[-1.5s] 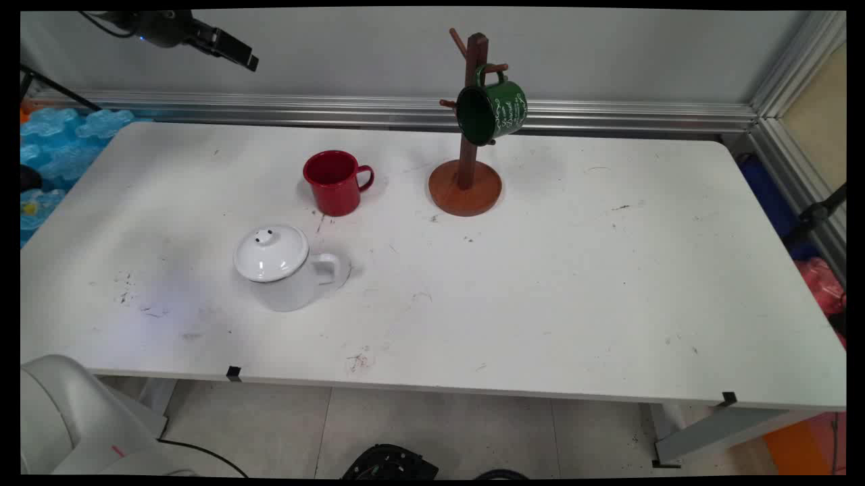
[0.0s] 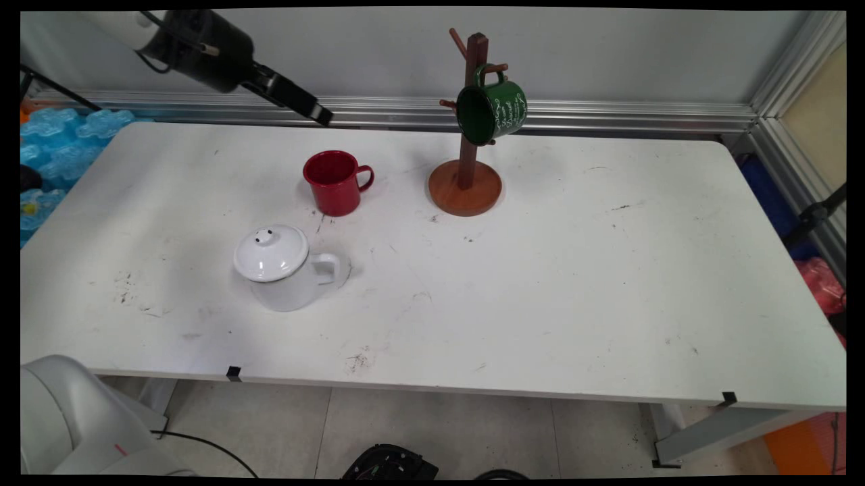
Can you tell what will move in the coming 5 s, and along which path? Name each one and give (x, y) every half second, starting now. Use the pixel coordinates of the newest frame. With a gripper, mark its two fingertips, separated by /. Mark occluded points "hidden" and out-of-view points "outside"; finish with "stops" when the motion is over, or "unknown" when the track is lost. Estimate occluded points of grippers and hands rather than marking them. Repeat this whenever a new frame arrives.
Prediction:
green mug with white lettering: (491, 109) (491, 109) (491, 109) (491, 109) (491, 109) (491, 109) (491, 109) (496, 108) (502, 107) (508, 107) (518, 108)
black robot gripper: (328, 120)/(318, 103) (378, 126)/(364, 106) (425, 125)/(408, 107) (462, 125)/(442, 107) (494, 127)/(470, 108) (518, 128)/(492, 108) (519, 128)/(497, 107) (506, 123)/(501, 116) (512, 123)/(508, 116) (519, 123)/(515, 116) (528, 126)/(524, 119)

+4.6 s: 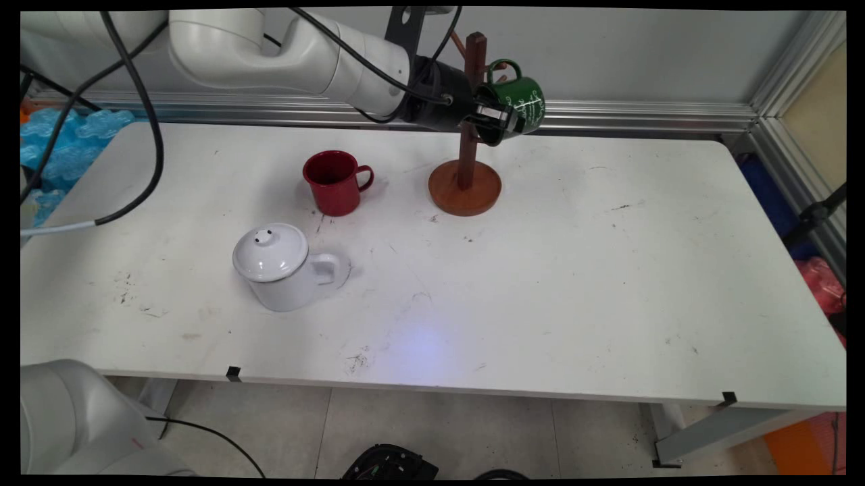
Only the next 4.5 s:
green mug with white lettering: (510, 107) (518, 110) (519, 119) (486, 151) (453, 184) (424, 209) (405, 227) (395, 244) (391, 260) (389, 267)
black robot gripper: (520, 123)/(516, 116) (529, 128)/(525, 121) (530, 139)/(526, 131) (490, 174)/(488, 165) (451, 209)/(450, 200) (418, 236)/(418, 226) (399, 254)/(400, 245) (392, 270)/(393, 262) (394, 285)/(393, 277) (396, 292)/(395, 283)

